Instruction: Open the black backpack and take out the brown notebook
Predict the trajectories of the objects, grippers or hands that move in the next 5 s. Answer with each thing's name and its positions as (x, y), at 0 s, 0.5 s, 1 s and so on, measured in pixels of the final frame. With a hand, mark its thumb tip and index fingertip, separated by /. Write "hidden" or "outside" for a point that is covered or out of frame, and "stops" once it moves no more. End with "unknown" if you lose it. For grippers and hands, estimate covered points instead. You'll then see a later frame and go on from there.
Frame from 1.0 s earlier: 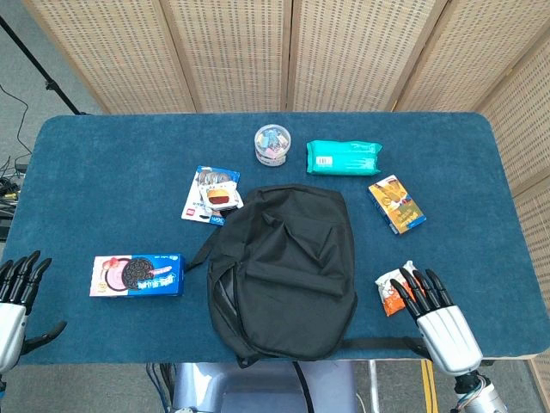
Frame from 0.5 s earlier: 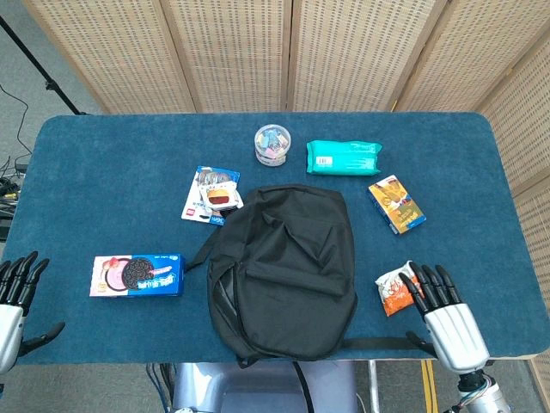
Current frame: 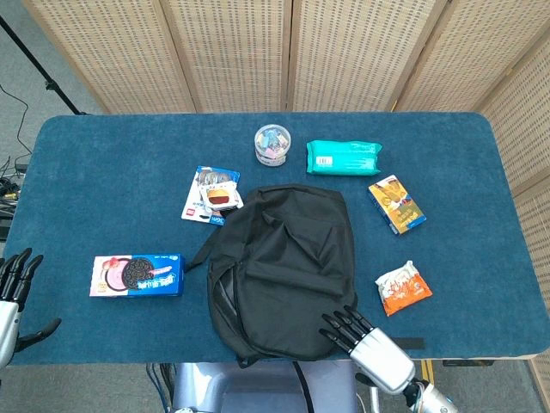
left robot hand: (60, 319)/(42, 256) (55, 316)/(35, 251) (54, 315)/(33, 251) (73, 317)/(61, 254) (115, 321)/(124, 261) (177, 331)/(199, 289) (212, 337)/(240, 307) (244, 325)/(269, 306) (269, 312)/(289, 298) (284, 308)/(302, 296) (291, 305)/(309, 296)
right robot hand: (357, 376)/(321, 330) (323, 371)/(291, 338) (311, 349)/(293, 327) (301, 318)/(291, 301) (294, 275)/(290, 257) (290, 263)/(287, 239) (287, 263)/(283, 236) (286, 265)/(282, 239) (288, 263)/(284, 239) (291, 259)/(286, 236) (293, 255)/(288, 233)

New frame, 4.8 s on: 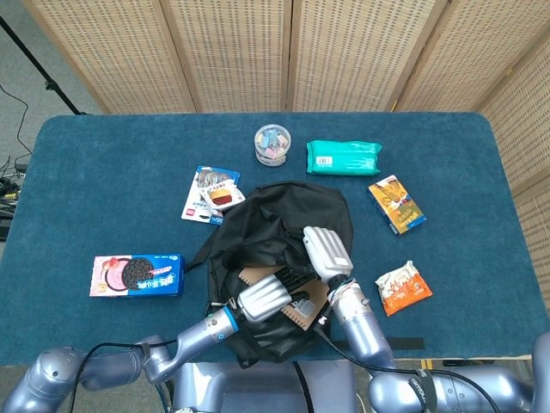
brown spiral notebook: (288, 287) (290, 284) (290, 281) (287, 283) (282, 285) (283, 288) (284, 302) (273, 289) (215, 234) (174, 212) (164, 233)
left robot hand: (290, 307)/(308, 297) (292, 303)/(310, 294) (285, 300)/(301, 293) (273, 301)/(288, 295) (260, 300)/(274, 294) (255, 300)/(268, 293) (250, 309)/(267, 295) (233, 294)/(249, 274) (180, 234)/(187, 221) (149, 212)/(134, 167) (126, 223)/(97, 155)
right robot hand: (292, 256)/(288, 234) (293, 254)/(289, 232) (299, 251)/(295, 229) (310, 246)/(306, 223) (319, 241)/(316, 218) (322, 239)/(319, 216) (323, 240)/(320, 217) (322, 241)/(319, 219) (322, 245)/(318, 222) (316, 252)/(312, 231) (325, 263)/(317, 237)

